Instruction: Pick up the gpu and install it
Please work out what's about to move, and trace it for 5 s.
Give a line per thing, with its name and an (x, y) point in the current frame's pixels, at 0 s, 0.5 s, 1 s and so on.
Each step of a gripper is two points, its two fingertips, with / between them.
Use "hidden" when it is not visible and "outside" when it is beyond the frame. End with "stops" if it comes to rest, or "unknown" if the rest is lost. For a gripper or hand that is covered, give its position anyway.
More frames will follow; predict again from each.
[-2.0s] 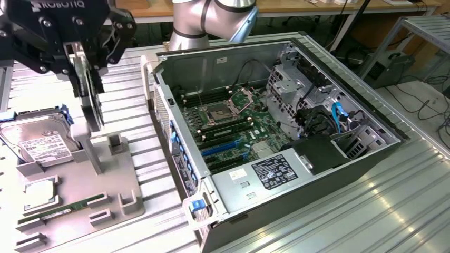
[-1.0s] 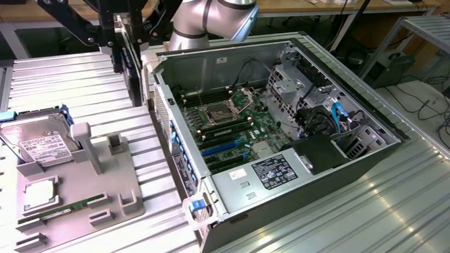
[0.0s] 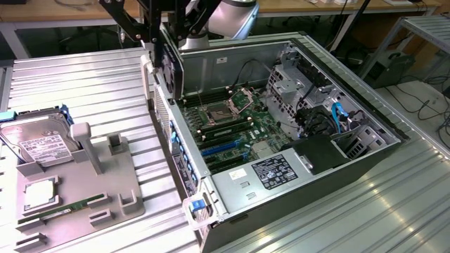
graphics card with black fan: (169, 59) (174, 59) (179, 59) (184, 58) (189, 58) (194, 58) (201, 58) (206, 57) (210, 57) (215, 56) (219, 56)
gripper: (173, 60)/(160, 61) (176, 59)/(164, 61) (180, 59)/(168, 61) (185, 58)/(172, 60) (189, 58)/(177, 59) (194, 57)/(182, 59) (199, 56)/(187, 58) (204, 56)/(192, 58) (208, 55)/(197, 57) (212, 55)/(201, 57) (215, 55)/(204, 56)

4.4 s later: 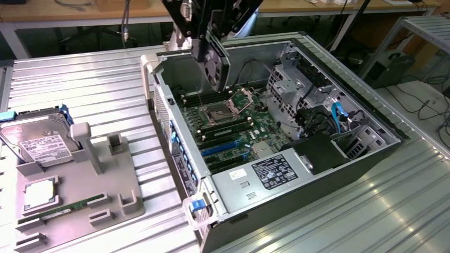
graphics card with black fan: (214, 56) (218, 56) (222, 55) (226, 55) (231, 54) (235, 54) (239, 53) (243, 53) (247, 52) (251, 52) (256, 51)
gripper: (211, 55)/(200, 57) (214, 55)/(204, 56) (218, 54)/(208, 56) (223, 54)/(213, 55) (228, 53)/(217, 55) (233, 53)/(223, 54) (237, 52)/(227, 54) (240, 52)/(231, 53) (245, 52)/(236, 53) (250, 51)/(241, 52) (255, 50)/(246, 52)

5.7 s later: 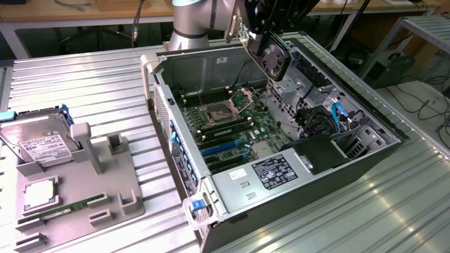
graphics card with black fan: (266, 49) (272, 48) (278, 47) (282, 45) stops
gripper: (267, 49)/(258, 51) (273, 49)/(265, 50) (280, 48)/(272, 49) (286, 47)/(278, 48) stops

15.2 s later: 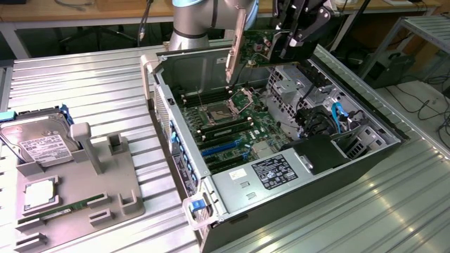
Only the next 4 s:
graphics card with black fan: (273, 48) (273, 49) (274, 49) (273, 49) (272, 50) (269, 55) (267, 59) (265, 63) (264, 66)
gripper: (279, 49)/(285, 55) (279, 49)/(286, 55) (279, 50)/(287, 55) (279, 50)/(286, 56) (278, 52)/(285, 57) (277, 56)/(283, 62) (276, 60)/(282, 66) (275, 63)/(281, 69) (274, 66)/(280, 72)

